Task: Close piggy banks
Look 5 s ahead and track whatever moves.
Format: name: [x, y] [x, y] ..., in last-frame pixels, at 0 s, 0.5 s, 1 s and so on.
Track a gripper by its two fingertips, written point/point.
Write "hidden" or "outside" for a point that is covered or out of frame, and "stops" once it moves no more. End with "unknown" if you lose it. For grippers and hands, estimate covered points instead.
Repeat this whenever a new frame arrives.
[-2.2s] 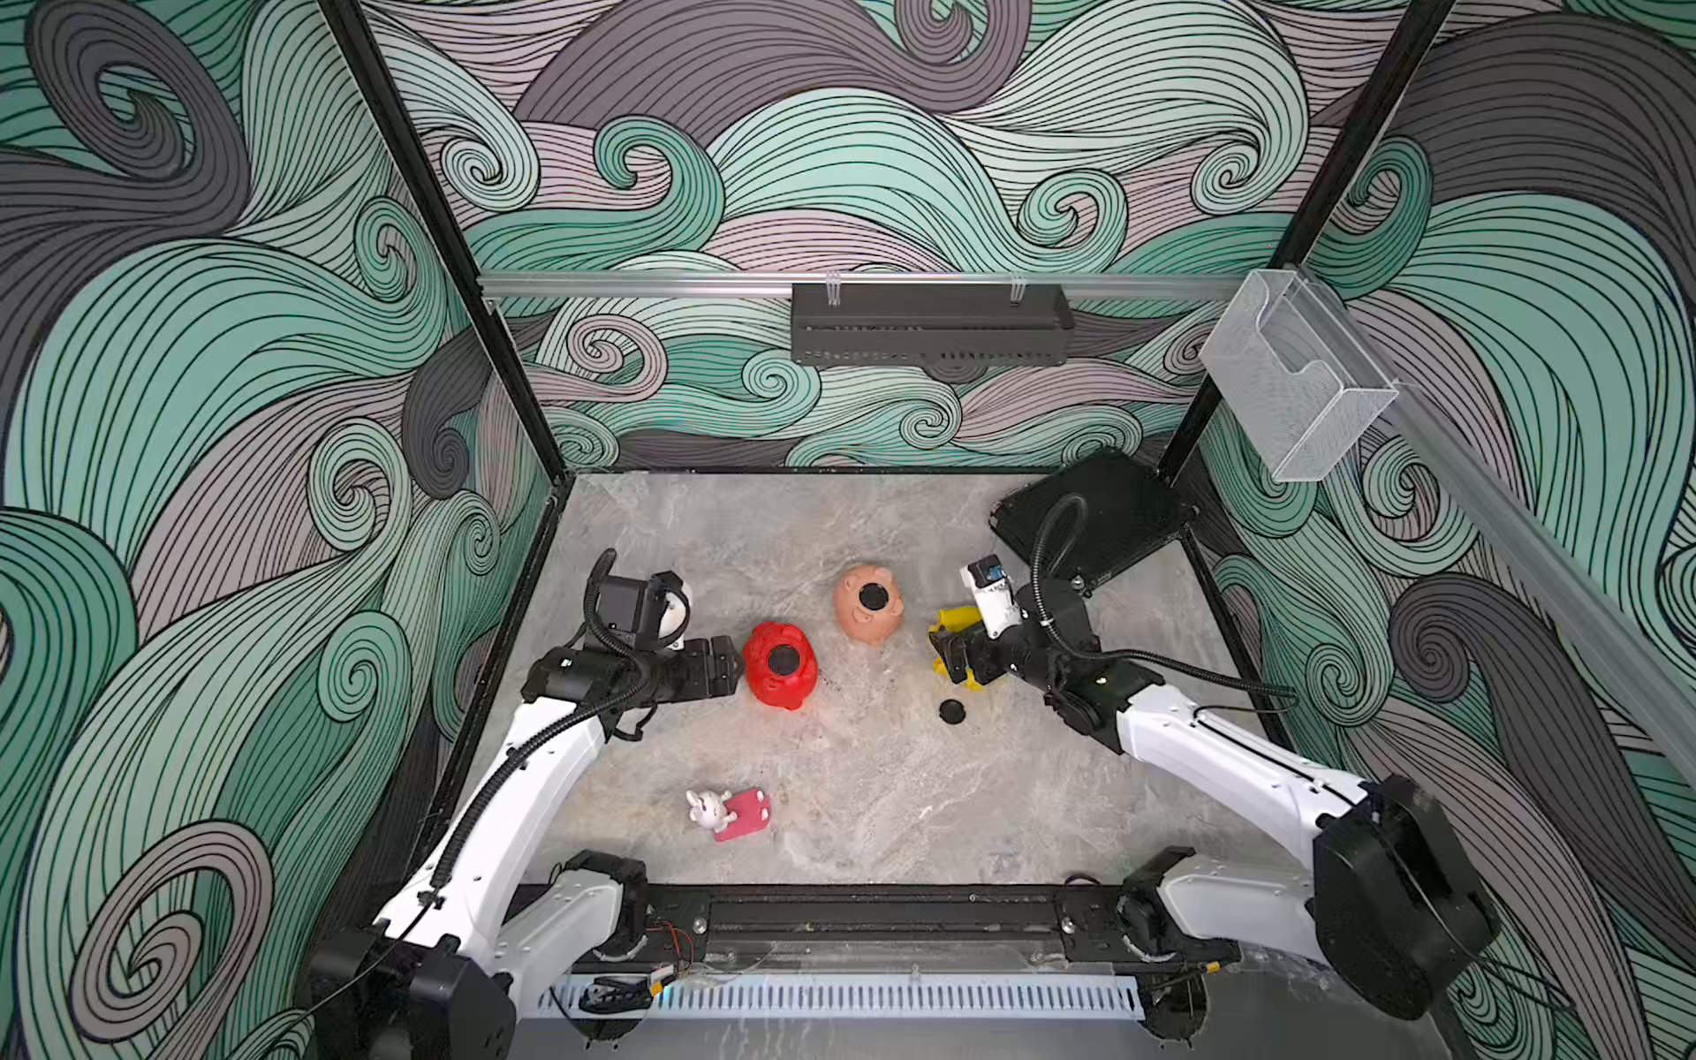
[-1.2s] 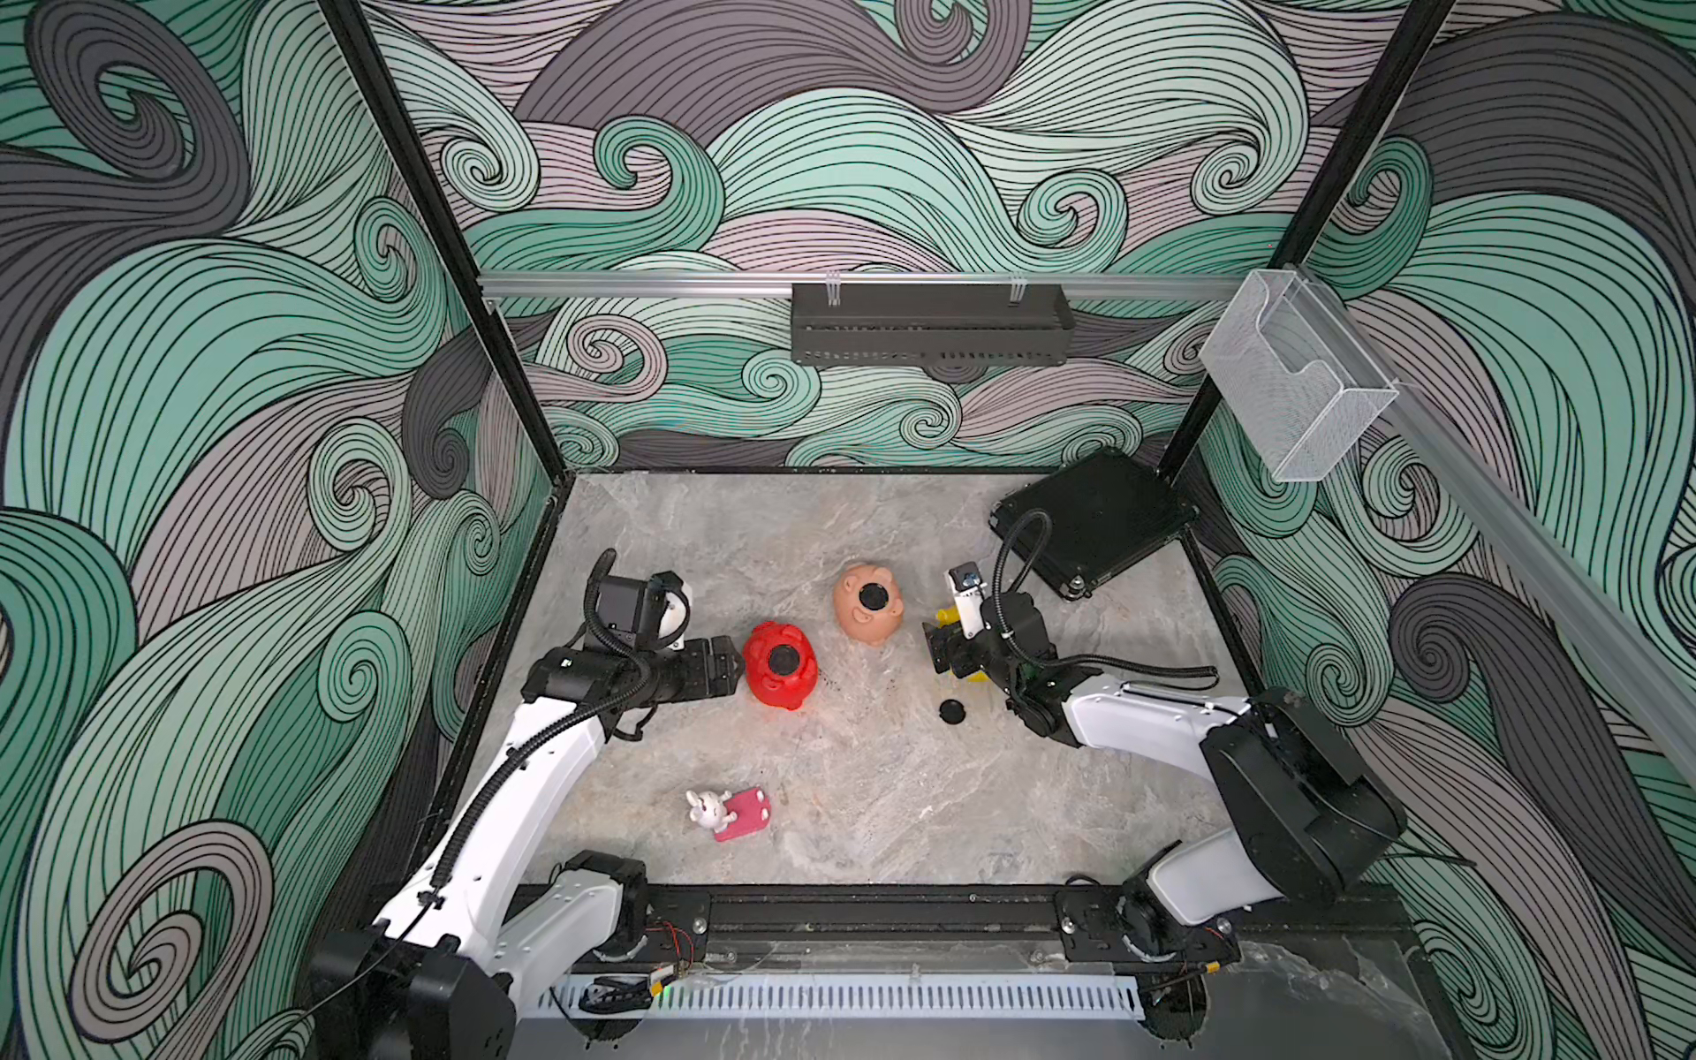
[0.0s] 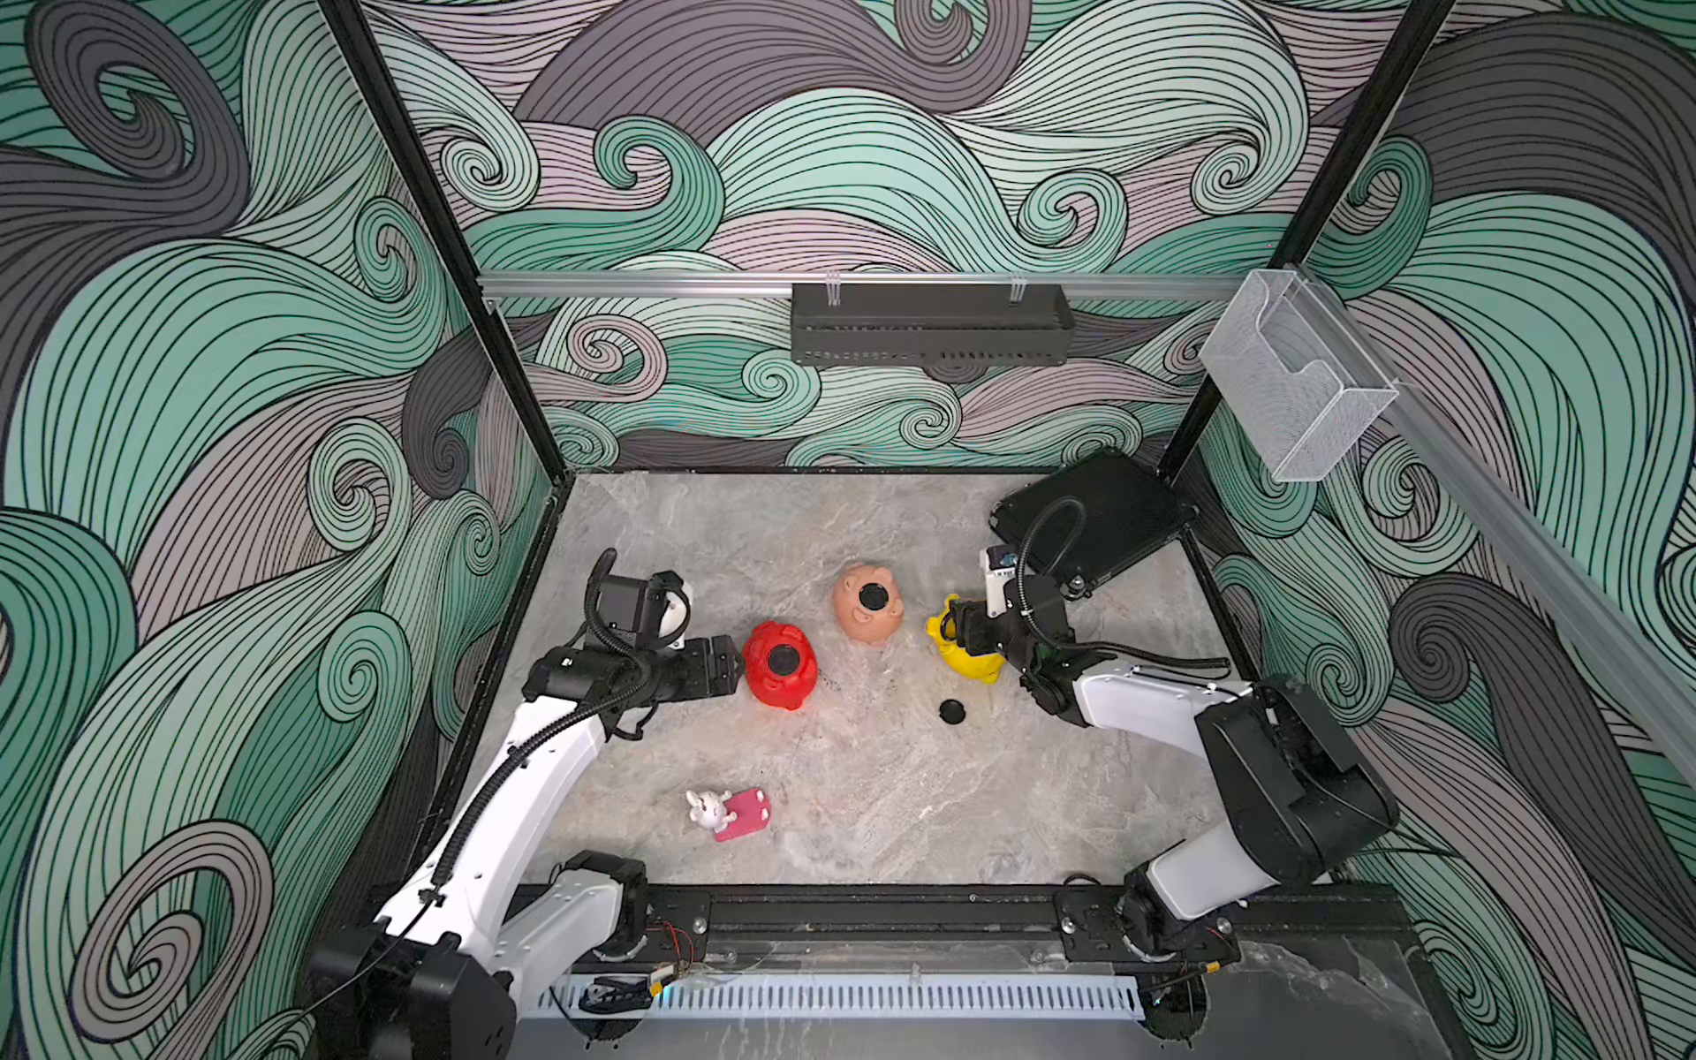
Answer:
robot's left gripper: [683, 674]/[742, 665] [684, 675]/[743, 666] [684, 676]/[743, 666] [683, 677]/[742, 666] [685, 677]/[743, 662] [689, 669]/[746, 654] [687, 667]/[745, 650] [691, 667]/[747, 650] [714, 624]/[761, 604] [743, 569]/[782, 547] [809, 561]/[843, 542]
robot's right gripper: [952, 606]/[988, 600] [963, 593]/[995, 597] [968, 590]/[997, 602] [970, 597]/[999, 613] [974, 601]/[1000, 617] [972, 603]/[999, 624] [982, 610]/[1012, 635] [998, 607]/[1031, 634] [1023, 614]/[1052, 639] [1028, 684]/[1056, 703] [1021, 705]/[1047, 722]

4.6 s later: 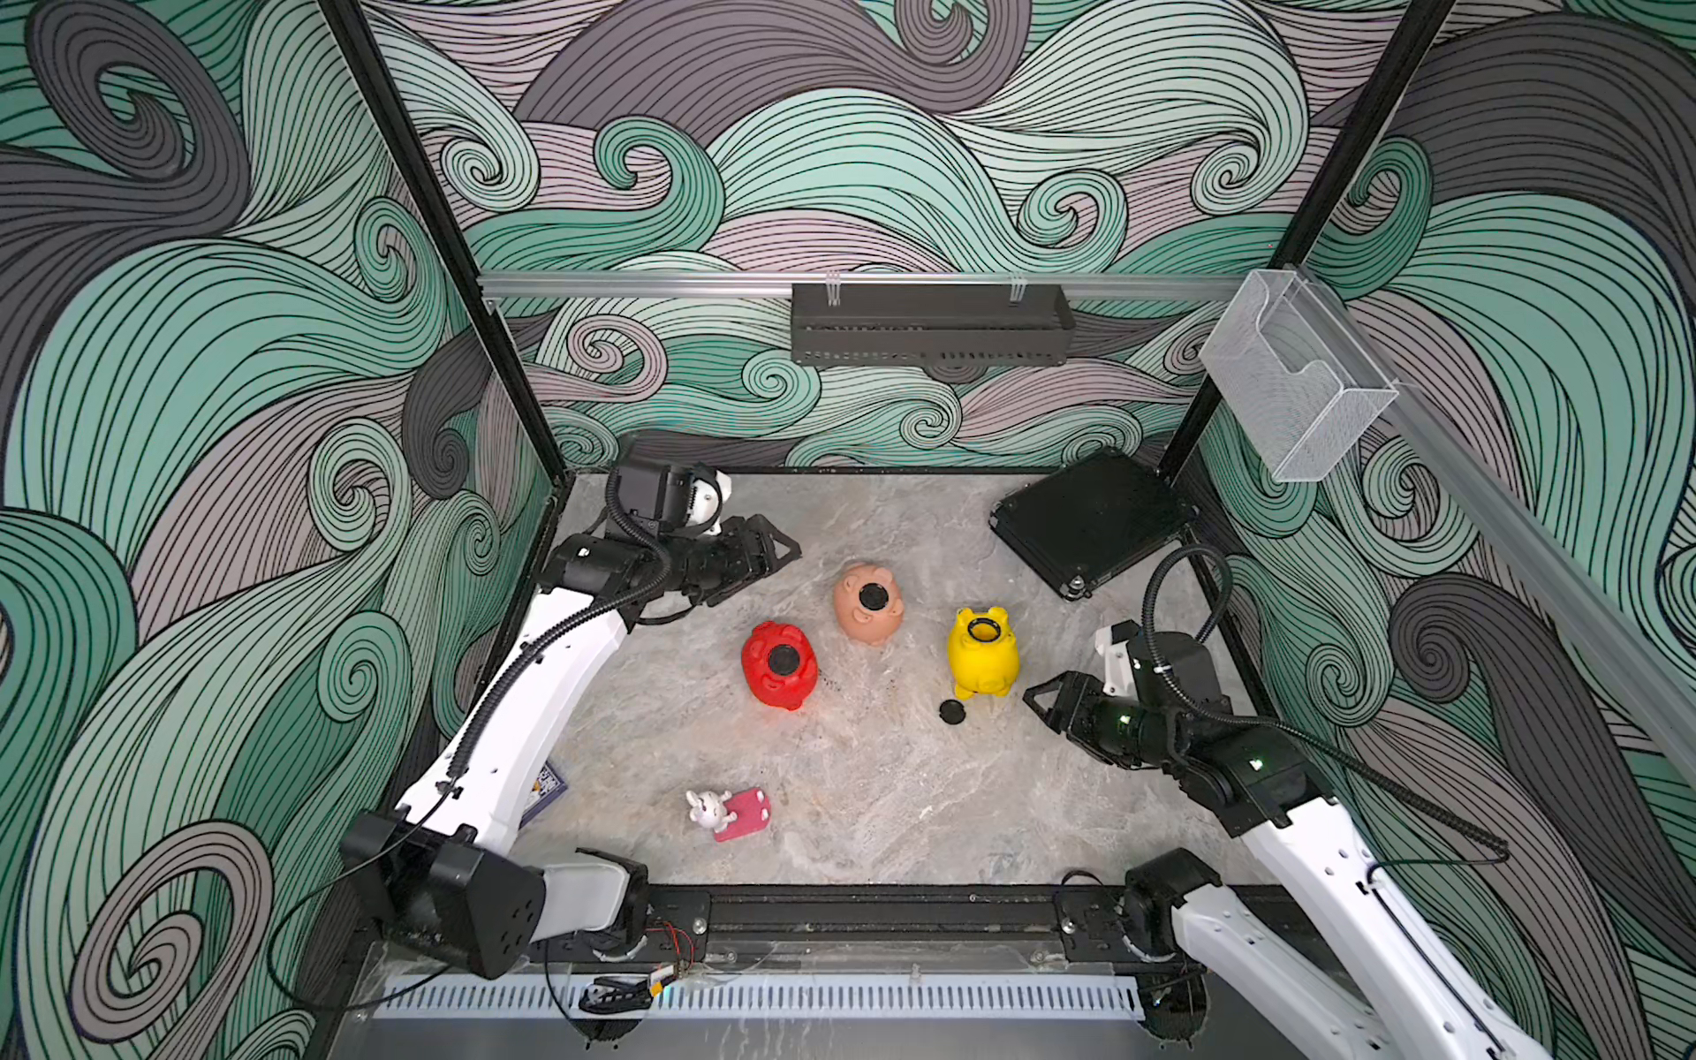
robot's left gripper: [760, 572]/[797, 550] [826, 559]/[859, 542] [888, 560]/[918, 552] [933, 582]/[955, 576] [950, 578]/[968, 575] [960, 604]/[977, 601] [960, 609]/[976, 607] [957, 618]/[973, 616] [951, 624]/[967, 621] [938, 629]/[960, 625] [924, 624]/[950, 621]
robot's right gripper: [1025, 695]/[1051, 713] [1020, 705]/[1047, 721] [1024, 711]/[1048, 728] [1015, 711]/[1036, 726] [1005, 705]/[1024, 719] [1005, 701]/[1022, 715] [1009, 692]/[1025, 705] [1011, 683]/[1025, 696] [1017, 674]/[1031, 687] [1014, 647]/[1027, 660] [1029, 626]/[1045, 643]

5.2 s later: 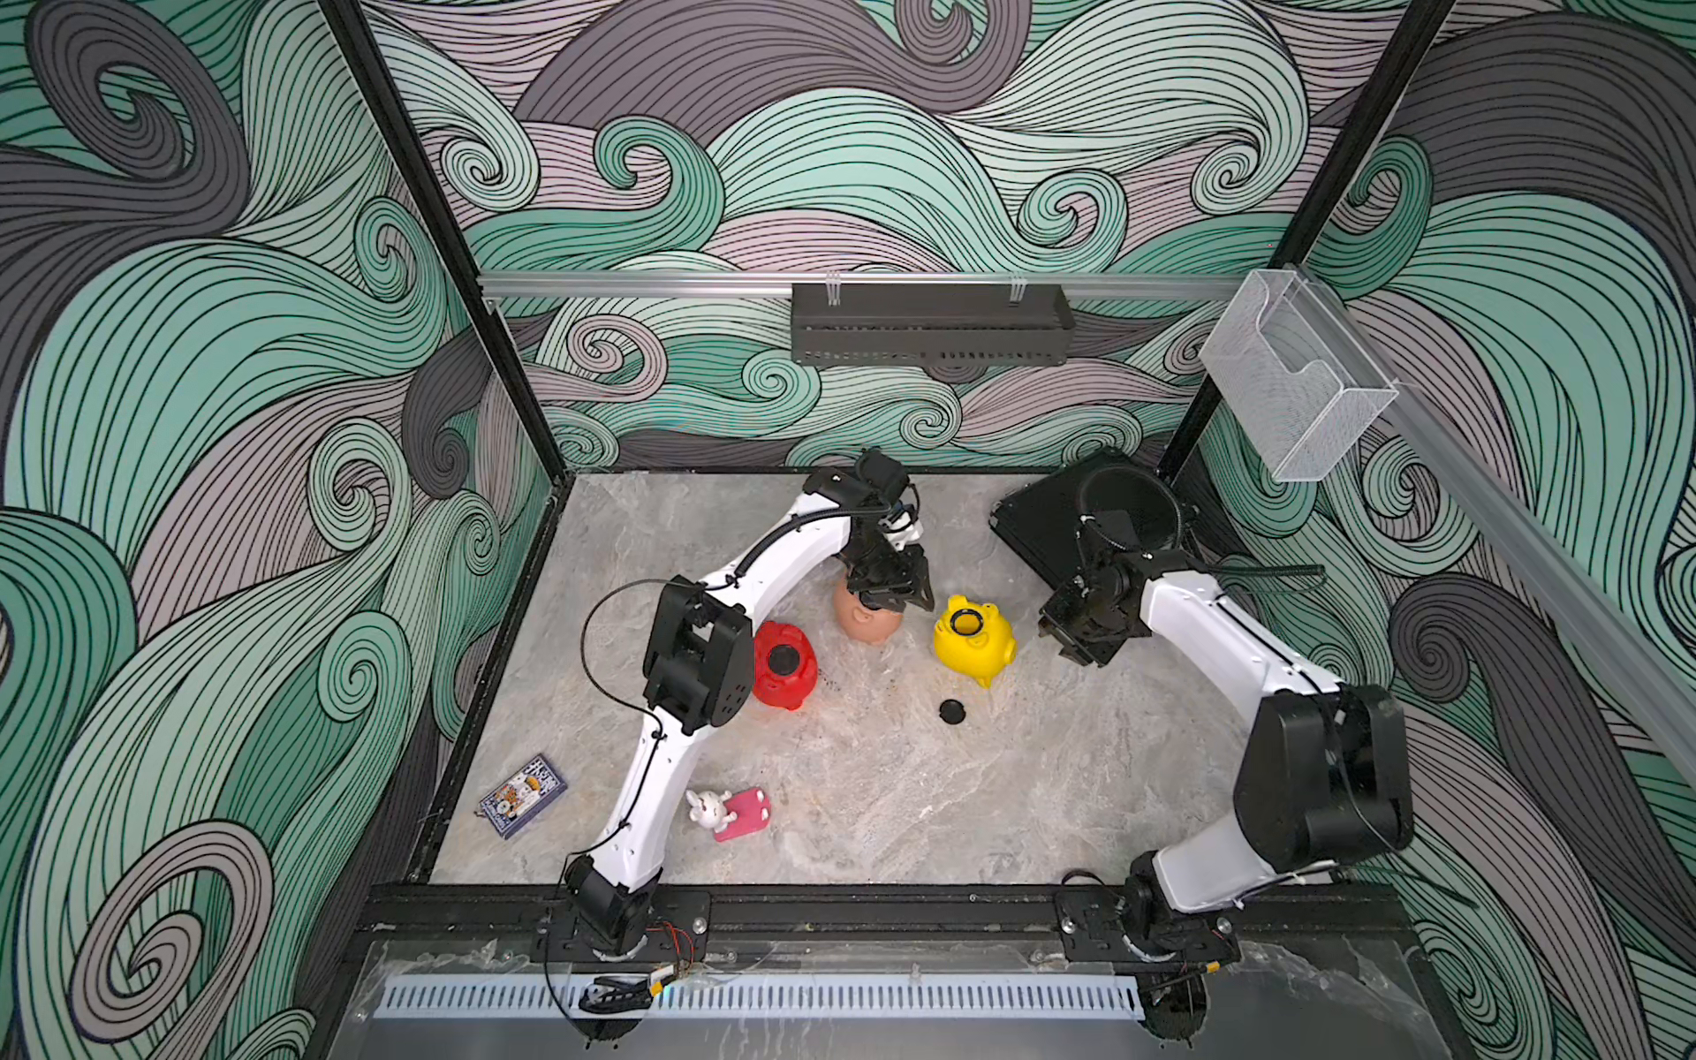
robot's left gripper: [905, 608]/[932, 606] [922, 570]/[946, 567] [936, 568]/[957, 563] [955, 591]/[973, 587] [949, 603]/[966, 599] [942, 607]/[961, 604] [925, 604]/[949, 601] [907, 585]/[931, 581] [919, 581]/[940, 577] [933, 599]/[950, 597] [931, 612]/[947, 610]
robot's right gripper: [1042, 634]/[1060, 651] [1020, 694]/[1037, 709] [1006, 683]/[1022, 697] [1003, 671]/[1017, 683] [1014, 653]/[1026, 665] [1015, 639]/[1027, 650] [1007, 620]/[1019, 631] [1009, 603]/[1023, 615] [1032, 626]/[1046, 639] [1016, 650]/[1029, 661] [1009, 629]/[1021, 639]

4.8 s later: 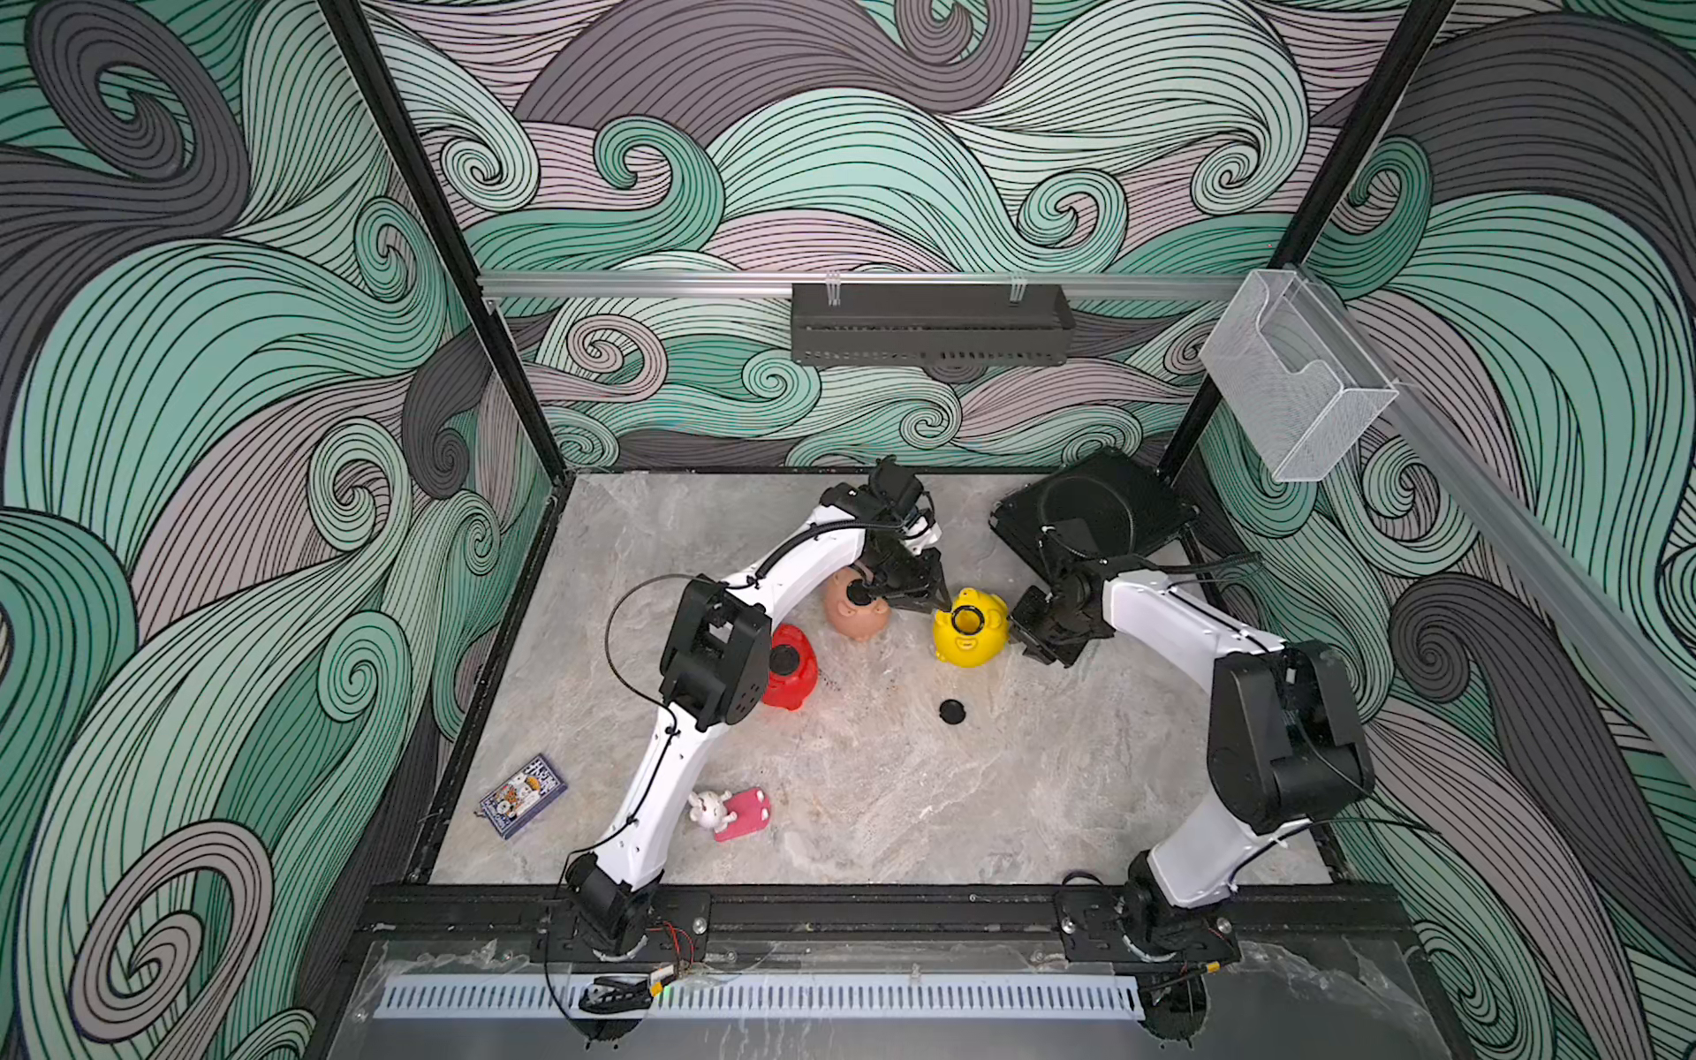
black round plug: [951, 710] [951, 710] [951, 710] [951, 710] [951, 710] [951, 710] [951, 710] [951, 710] [952, 712] [977, 727] [1019, 746]
robot's left gripper: [933, 608]/[949, 606] [927, 619]/[944, 616] [925, 622]/[942, 619] [927, 619]/[944, 616] [920, 605]/[938, 603] [857, 572]/[878, 571] [769, 612]/[791, 609] [762, 620]/[784, 618] stops
robot's right gripper: [1011, 639]/[1024, 650] [1007, 621]/[1019, 631] [999, 612]/[1011, 622] [992, 604]/[1004, 614] [1003, 592]/[1016, 602] [1036, 616]/[1050, 627] [985, 713]/[996, 725] [955, 702]/[961, 714] [949, 700]/[954, 711] [971, 723]/[977, 734] [1023, 740]/[1028, 748]

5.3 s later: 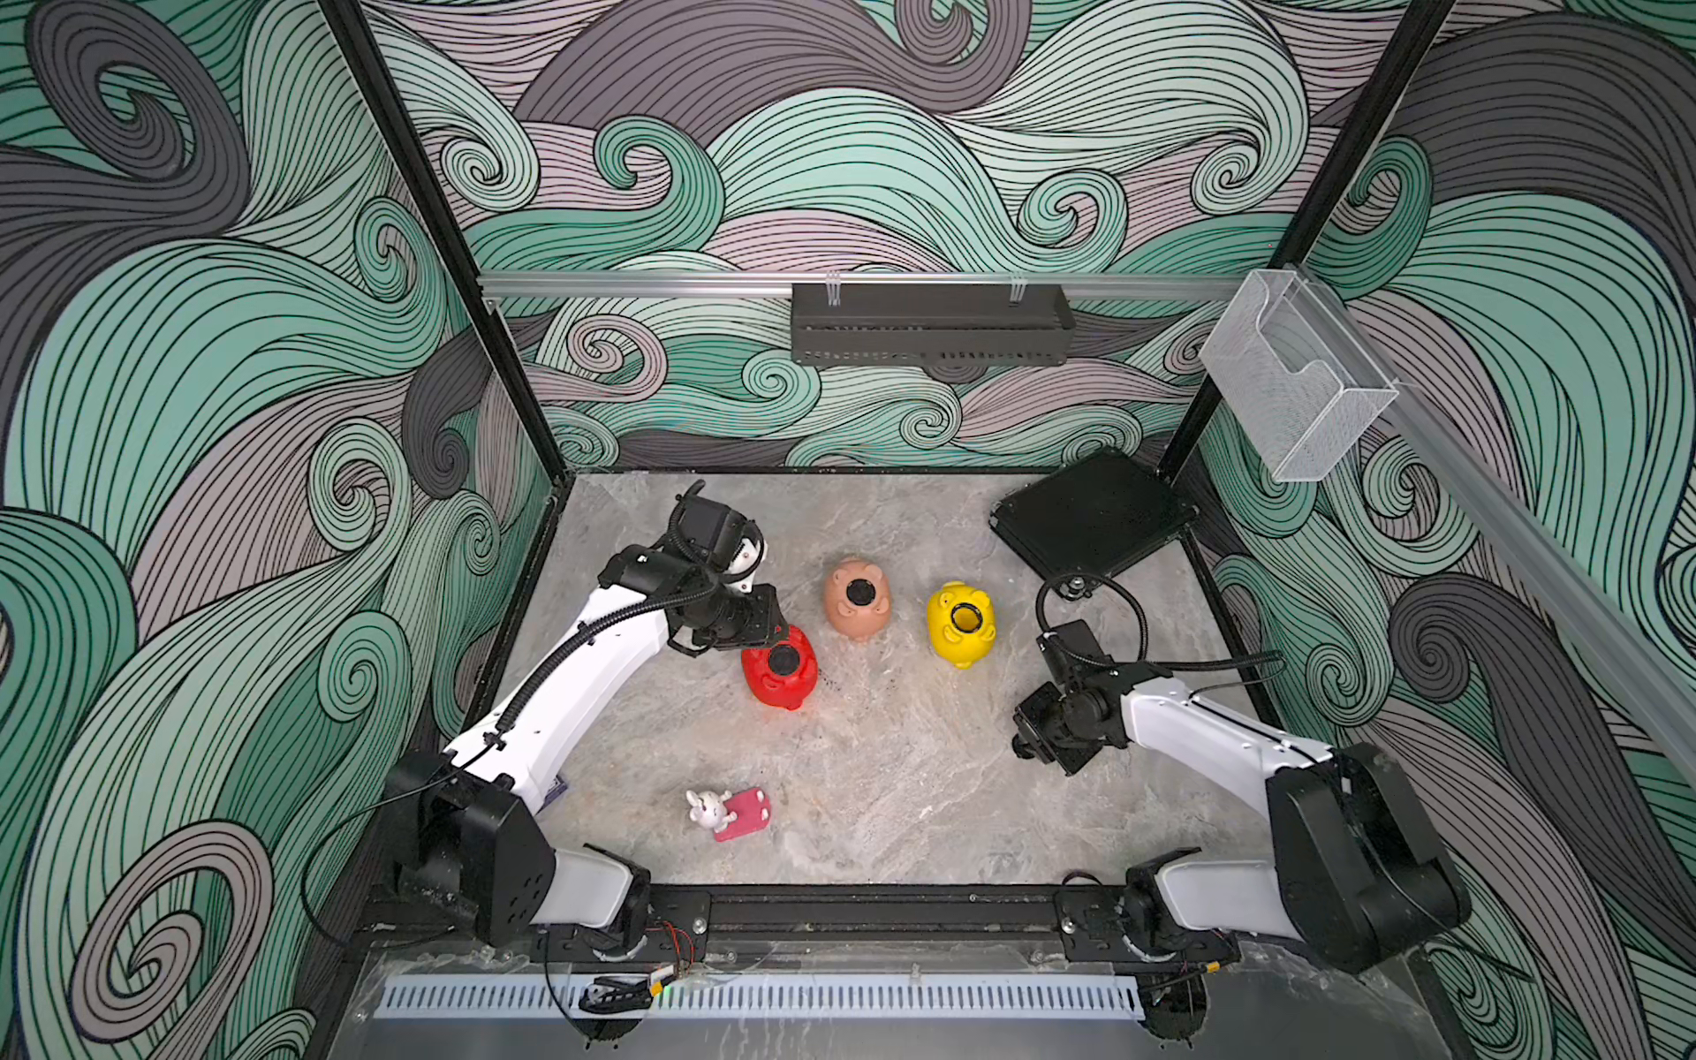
black round plug: [1023, 747] [1027, 730] [1033, 703] [1036, 689] [1036, 689] [1036, 687] [1036, 682] [1034, 674] [1035, 636] [1022, 606] [993, 593]
robot's left gripper: [764, 633]/[785, 631] [764, 633]/[785, 631] [764, 634]/[785, 631] [764, 635]/[785, 632] [766, 638]/[787, 636] [768, 639]/[789, 636] [771, 636]/[792, 633] [776, 626]/[796, 624] [784, 623]/[803, 620] [792, 617]/[811, 614] [796, 617]/[815, 613]
robot's right gripper: [1021, 741]/[1027, 748] [1024, 744]/[1025, 745] [1036, 712]/[1037, 712] [1038, 684]/[1042, 686] [1038, 688]/[1043, 691] [1039, 688]/[1042, 689] [1037, 678]/[1038, 679] [1035, 675]/[1036, 675] [1038, 631]/[1038, 631] [1021, 586]/[1022, 586] [984, 578]/[985, 577]

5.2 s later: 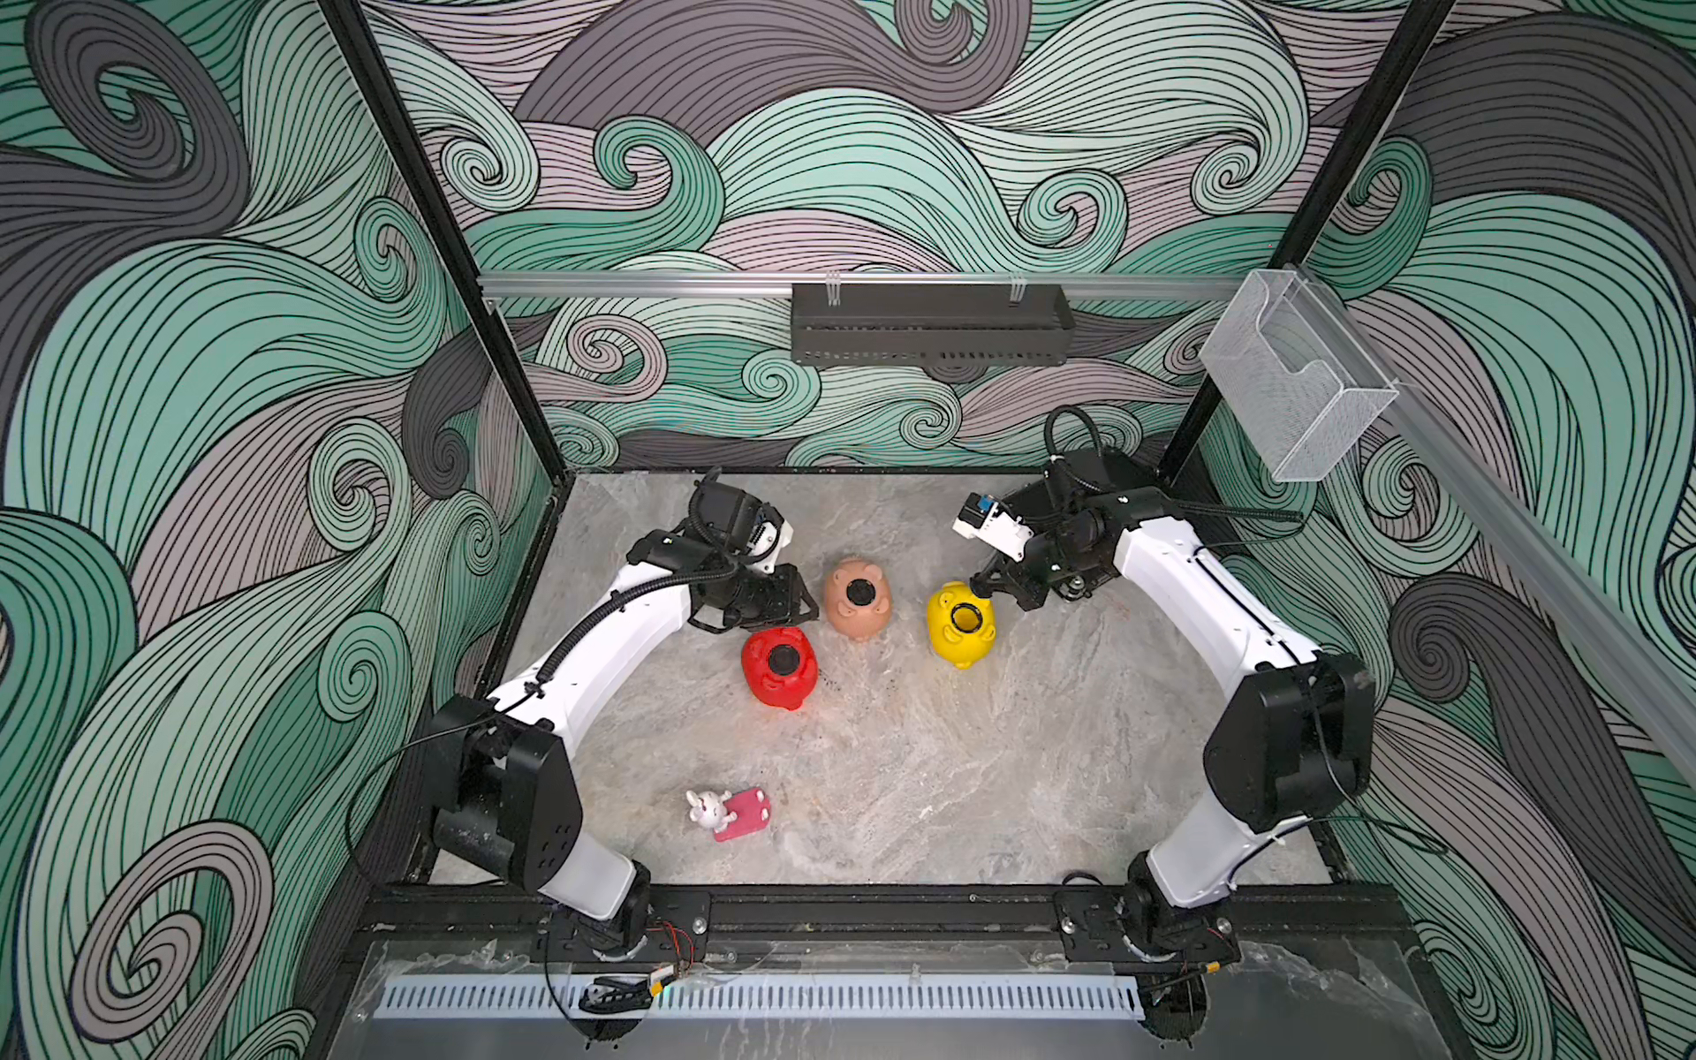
black round plug: [983, 588] [974, 602] [969, 612] stops
robot's left gripper: [797, 615]/[815, 612] [796, 623]/[815, 620] [795, 626]/[814, 622] [796, 626]/[815, 622] [797, 626]/[815, 623] [798, 628]/[817, 625] [799, 630]/[817, 626] [800, 630]/[818, 626] [822, 586]/[840, 581] [874, 540]/[891, 531] [911, 534]/[931, 526]
robot's right gripper: [979, 584]/[979, 584] [969, 604]/[970, 603] [963, 611]/[963, 610] stops

